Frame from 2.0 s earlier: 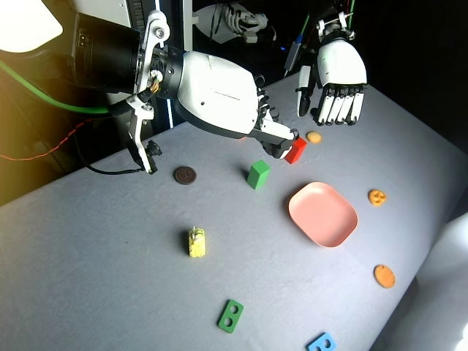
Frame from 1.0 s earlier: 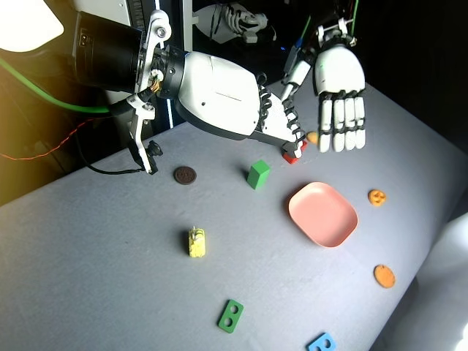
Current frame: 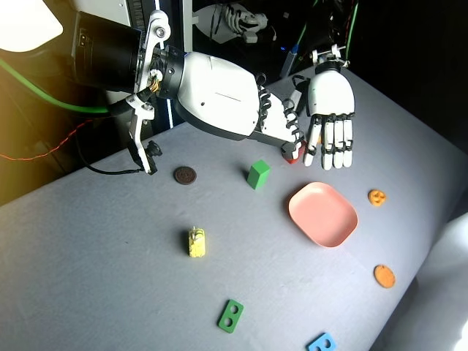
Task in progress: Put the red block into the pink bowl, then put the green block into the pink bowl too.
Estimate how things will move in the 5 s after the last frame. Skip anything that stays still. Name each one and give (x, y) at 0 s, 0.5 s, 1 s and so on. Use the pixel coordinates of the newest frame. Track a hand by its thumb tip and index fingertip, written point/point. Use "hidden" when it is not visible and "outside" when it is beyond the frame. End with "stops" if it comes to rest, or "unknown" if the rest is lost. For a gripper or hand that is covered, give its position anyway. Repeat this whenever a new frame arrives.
red block: (295, 150) (295, 150) (295, 150) (295, 150) (295, 150) (295, 150) (296, 151) (297, 151) (297, 151) (297, 150) (307, 154)
right robot hand: (287, 121)/(307, 165) (297, 131)/(316, 166) (299, 132)/(320, 165) (293, 131)/(312, 163) (291, 134)/(308, 166) (295, 137)/(313, 169) (295, 139)/(311, 168) (296, 139)/(305, 163) (296, 140)/(301, 160) (296, 140)/(300, 158) (303, 143)/(310, 161)

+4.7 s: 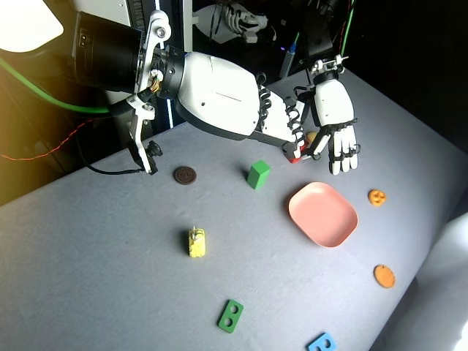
red block: (297, 150) (311, 155) (323, 162) (332, 178) (343, 190) (344, 195) (341, 204) (331, 218) stops
left robot hand: (252, 117)/(294, 145) (252, 117)/(294, 145) (252, 117)/(294, 145) (252, 117)/(294, 145) (252, 117)/(294, 145) (252, 117)/(294, 145) (252, 117)/(294, 145) (253, 118)/(295, 146) (257, 123)/(302, 151) (264, 138)/(313, 160) (267, 149)/(313, 167)
right robot hand: (296, 140)/(300, 157) (306, 145)/(315, 163) (316, 152)/(329, 171) (326, 167)/(338, 186) (336, 180)/(349, 199) (337, 185)/(350, 204) (339, 187)/(358, 210) (335, 179)/(365, 211) (319, 138)/(341, 169) (301, 99)/(314, 131) (287, 82)/(295, 114)

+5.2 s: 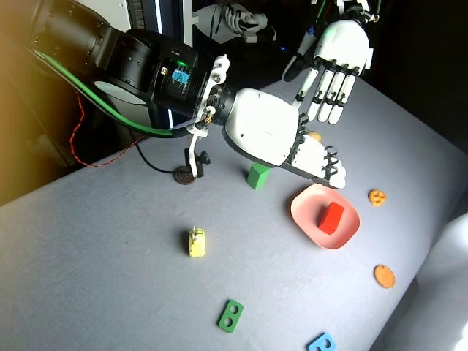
left robot hand: (269, 152)/(314, 169) (269, 160)/(308, 177) (261, 165)/(295, 181) (257, 166)/(288, 185) (252, 168)/(282, 188) (249, 170)/(276, 191) (250, 169)/(271, 186) (252, 169)/(269, 183) (253, 169)/(267, 181) (253, 169)/(266, 179) (254, 169)/(265, 177)

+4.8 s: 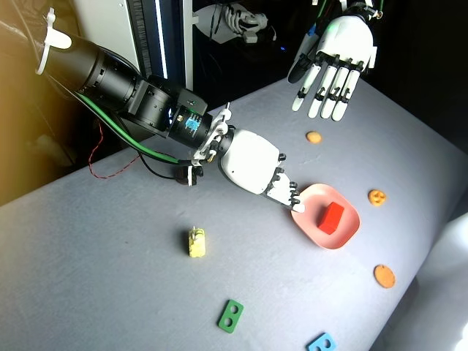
left robot hand: (254, 169)/(265, 177) (254, 169)/(265, 177) (254, 169)/(265, 177) (255, 168)/(267, 176) (267, 167)/(279, 175) (291, 177)/(303, 186) (315, 188)/(328, 197) (322, 189)/(334, 198) (323, 187)/(336, 195) (323, 189)/(336, 197) (319, 190)/(338, 200)

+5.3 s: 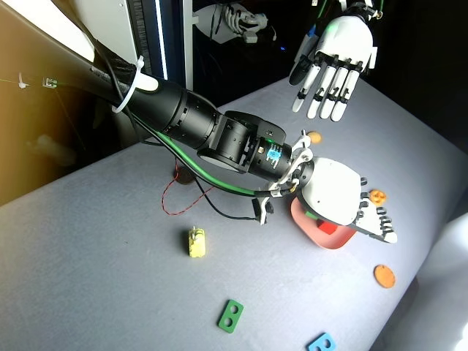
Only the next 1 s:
left robot hand: (317, 189)/(343, 202) (317, 181)/(347, 194) (318, 173)/(351, 185)

